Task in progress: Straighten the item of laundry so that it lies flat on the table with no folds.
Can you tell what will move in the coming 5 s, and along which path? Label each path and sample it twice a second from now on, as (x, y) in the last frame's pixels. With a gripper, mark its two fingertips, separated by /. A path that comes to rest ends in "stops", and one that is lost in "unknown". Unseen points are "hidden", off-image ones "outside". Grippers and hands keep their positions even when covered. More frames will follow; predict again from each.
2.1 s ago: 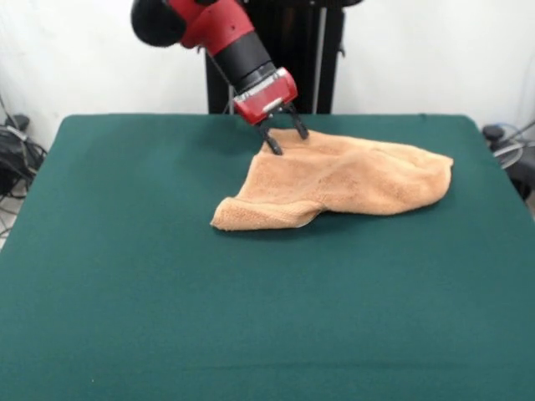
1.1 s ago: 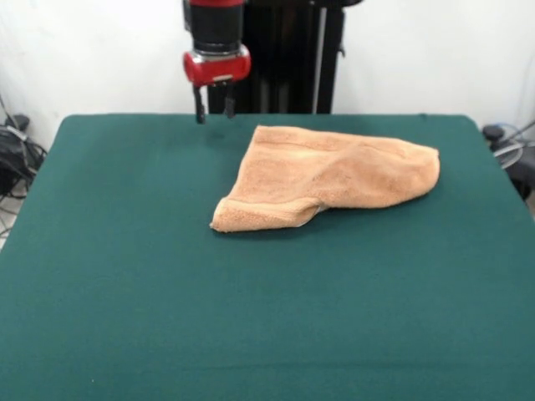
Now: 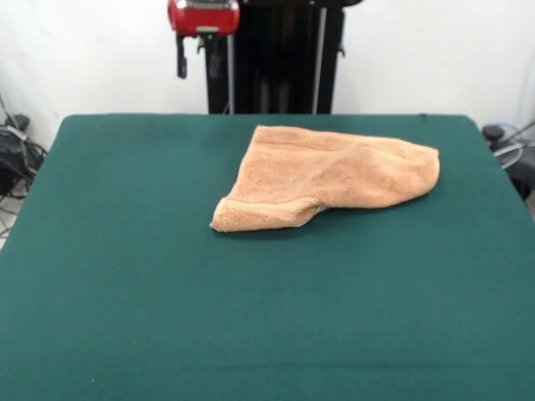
gripper: (212, 74)/(189, 74) (211, 67)/(187, 65) (241, 84)/(217, 83) (277, 92)/(253, 92) (301, 85)/(277, 84) (306, 76)/(282, 76) (307, 77)/(284, 77) (307, 77)/(284, 77) (309, 83)/(287, 83) (302, 90)/(281, 88) (291, 103)/(270, 100)

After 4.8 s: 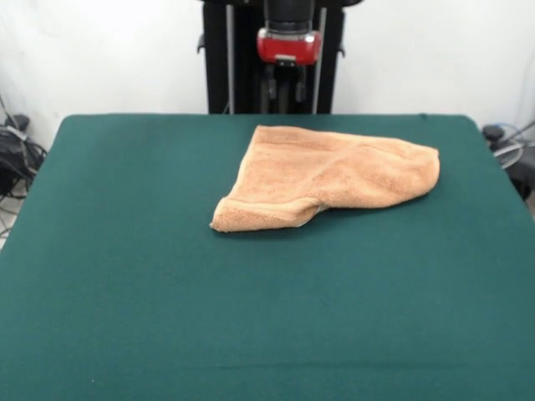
gripper: (296, 100)/(275, 98) (285, 106)/(264, 102) (284, 105)/(263, 100) (294, 104)/(272, 100) (319, 98)/(295, 98) (309, 82)/(286, 82) (301, 79)/(277, 78) (306, 79)/(280, 79) (292, 84)/(268, 82) (262, 90)/(239, 87) (244, 101)/(221, 98)

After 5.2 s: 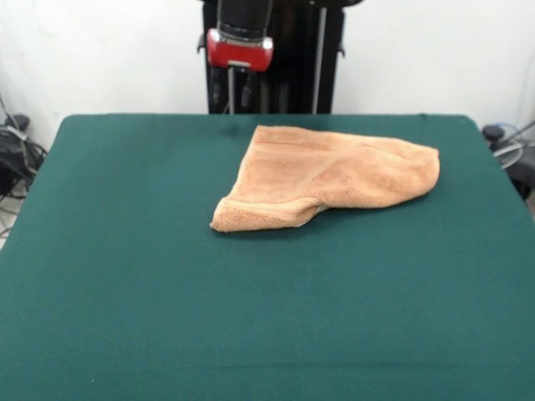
gripper: (242, 104)/(219, 102) (227, 120)/(205, 115) (240, 123)/(218, 116) (274, 122)/(249, 117) (330, 108)/(304, 104) (362, 103)/(337, 100) (351, 120)/(326, 117) (334, 143)/(309, 142) (308, 154)/(284, 153) (291, 150)/(267, 151) (288, 145)/(265, 150)

